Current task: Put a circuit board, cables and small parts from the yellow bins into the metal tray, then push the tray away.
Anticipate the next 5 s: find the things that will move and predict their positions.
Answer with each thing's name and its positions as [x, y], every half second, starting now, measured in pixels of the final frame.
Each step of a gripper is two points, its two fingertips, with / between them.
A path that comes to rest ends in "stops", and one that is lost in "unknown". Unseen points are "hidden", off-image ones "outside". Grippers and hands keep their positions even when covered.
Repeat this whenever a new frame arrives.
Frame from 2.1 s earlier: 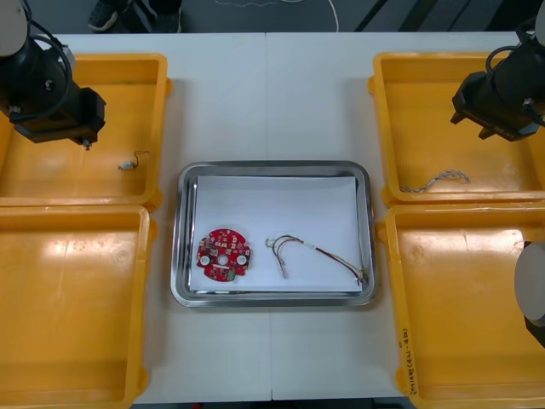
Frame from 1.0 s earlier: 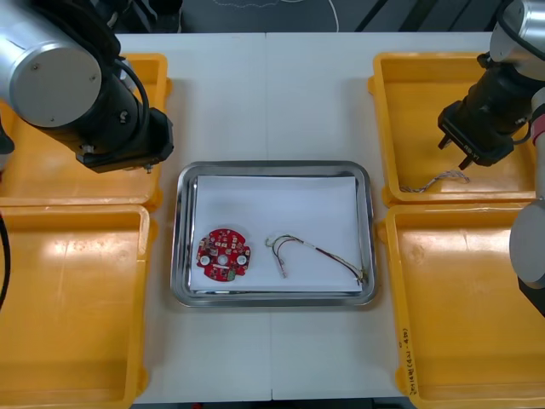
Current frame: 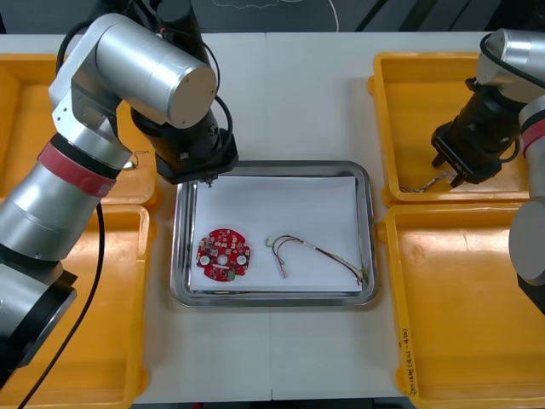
small silver motor with wire: [209, 180] [216, 189] [223, 198] stops
gray twisted cable: [436, 181] [434, 178] [432, 175] [439, 168] [448, 161] stops
robot's left gripper: [215, 178]/[209, 179] [229, 191]/[223, 192] [233, 197]/[227, 198] [232, 199]/[226, 199] [239, 197]/[215, 199] [230, 184]/[202, 187] [202, 141]/[173, 149] [149, 116]/[119, 127] [106, 116]/[76, 128] [103, 129]/[75, 142] [118, 139]/[91, 148]
robot's right gripper: [433, 167]/[449, 184] [432, 169]/[439, 177] [435, 173]/[435, 174] [448, 153]/[449, 153] [464, 142]/[464, 142] [455, 136]/[472, 149] [453, 138]/[476, 152] [449, 144]/[473, 156] [447, 149]/[469, 161] [444, 150]/[465, 162] [450, 158]/[452, 159]

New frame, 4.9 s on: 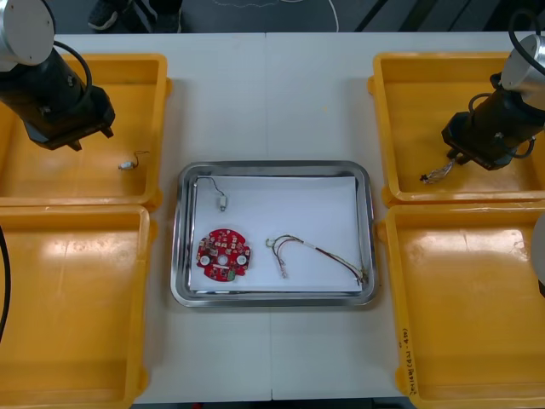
small silver motor with wire: [129, 164] [129, 164] [129, 164] [129, 164] [131, 163] [133, 164] [132, 166] [127, 159] [113, 145] [103, 126] [122, 120]
gray twisted cable: [452, 160] [450, 160] [444, 147] [439, 130] [416, 128] [381, 139] [344, 170] [320, 189] [313, 198] stops
robot's left gripper: [112, 135]/[85, 146] [126, 157]/[100, 164] [137, 159]/[111, 167] [145, 163]/[120, 170] [147, 158]/[122, 165] [147, 158]/[123, 166] [138, 161]/[134, 162] [137, 159]/[133, 161] [121, 134]/[116, 135] [104, 113]/[99, 114] [135, 111]/[130, 113]
robot's right gripper: [448, 157]/[454, 161] [447, 157]/[447, 157] [450, 149]/[451, 150] [431, 122]/[432, 122] [402, 118]/[403, 117] [366, 136]/[366, 136] [333, 163]/[333, 162] [311, 189]/[311, 189] [305, 196]/[305, 195] [304, 203]/[305, 192] [307, 211]/[308, 186]

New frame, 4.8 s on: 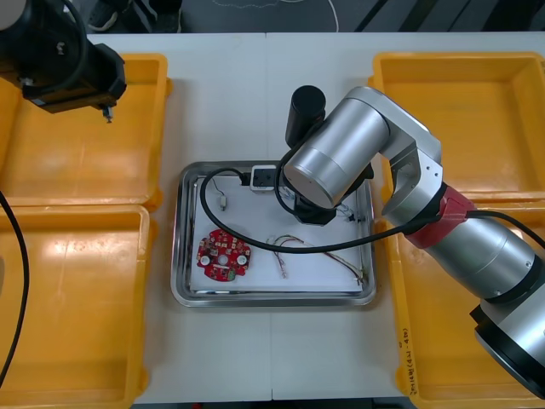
small silver motor with wire: [108, 113] [143, 131] [177, 148] [210, 167] [237, 186] [251, 194] [250, 196] [245, 201] [240, 206] stops
robot's left gripper: [115, 103]/[110, 104] [168, 130]/[163, 132] [188, 140]/[183, 142] [220, 156]/[214, 157] [239, 185]/[234, 186] [258, 188]/[254, 189] [252, 192]/[248, 193] [248, 201]/[244, 201] [258, 198]/[232, 202] [250, 184]/[222, 189] [201, 150]/[172, 158]
robot's right gripper: [305, 211]/[306, 187] [318, 198]/[321, 173] [352, 164]/[362, 139] [378, 158]/[399, 140] [427, 187]/[453, 181] [458, 224]/[485, 223] [464, 233]/[492, 232] [467, 235]/[495, 236] [469, 238]/[497, 239] [469, 239]/[496, 240] [465, 241]/[492, 242]

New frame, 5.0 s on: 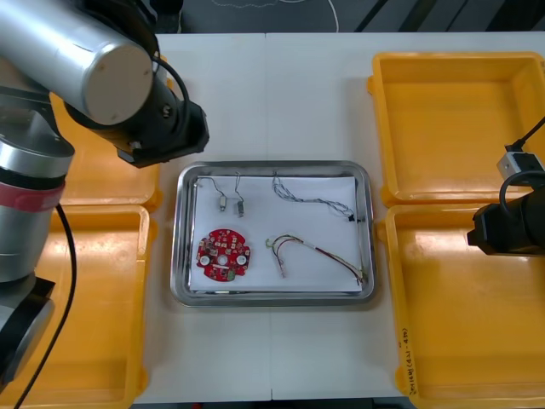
robot's left gripper: [201, 150]/[172, 158] [141, 143]/[110, 151] [78, 175]/[47, 178] [54, 208]/[21, 212] [33, 235]/outside [33, 246]/outside stops
robot's right gripper: [465, 241]/[492, 242] [463, 242]/[490, 243] [445, 247]/[471, 245] [401, 257]/[422, 242] [350, 275]/[358, 247] [326, 296]/[325, 267] [311, 304]/[309, 275] [307, 309]/[304, 282] [298, 313]/[295, 286] [288, 313]/[285, 287] [277, 310]/[274, 284]

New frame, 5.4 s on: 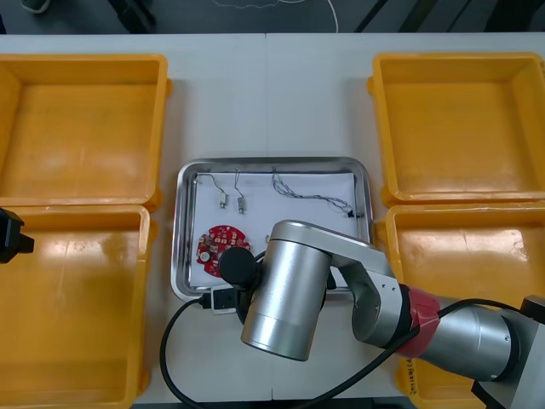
small silver motor with wire: [222, 197] [215, 195] [215, 187] [219, 172] [222, 157] [225, 140] [227, 122] [226, 107] [224, 95] [223, 83] [223, 72]
small silver motor with wire: [240, 201] [234, 198] [234, 191] [237, 176] [240, 160] [242, 144] [243, 122] [241, 108] [238, 96] [237, 85] [238, 75]
gray twisted cable: [313, 196] [305, 189] [305, 181] [308, 169] [310, 156] [311, 142] [312, 125] [309, 112] [307, 99] [304, 87] [302, 73]
metal tray lined with paper: [272, 228] [268, 222] [268, 214] [269, 200] [271, 184] [272, 168] [272, 149] [270, 134] [267, 120] [266, 106] [267, 93]
red round circuit board: [223, 251] [219, 248] [220, 240] [221, 223] [223, 205] [225, 188] [226, 168] [224, 153] [222, 140] [221, 126] [221, 114]
multicolored cable: [313, 251] [308, 243] [308, 234] [308, 223] hidden hidden [308, 167] [306, 155] [303, 140] [301, 125] [301, 112]
robot's right gripper: [277, 303]/[276, 291] [274, 295]/[273, 285] [275, 288]/[274, 278] [274, 270]/[274, 261] [276, 253]/[275, 245] [276, 234]/[276, 226] [272, 214]/[273, 207] [270, 197]/[271, 189] [267, 181]/[267, 173] [267, 166]/[268, 160] [264, 153]/[265, 146]

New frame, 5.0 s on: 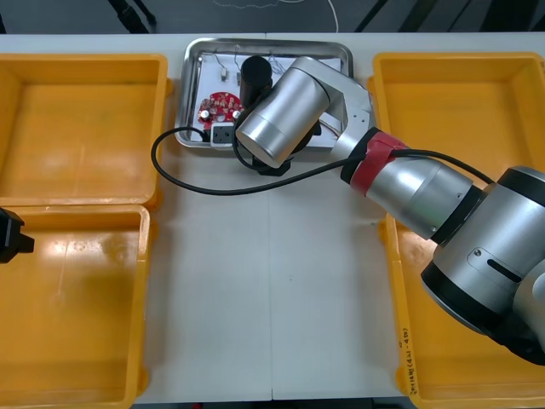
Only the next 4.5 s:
robot's right gripper: [264, 153]/[265, 146] [264, 147]/[264, 141] [266, 155]/[266, 133] [267, 152]/[266, 127] [264, 154]/[263, 127] [305, 159]/[311, 131] [367, 168]/[385, 146] [407, 181]/[432, 167] [457, 214]/[485, 206] [486, 235]/[518, 229]

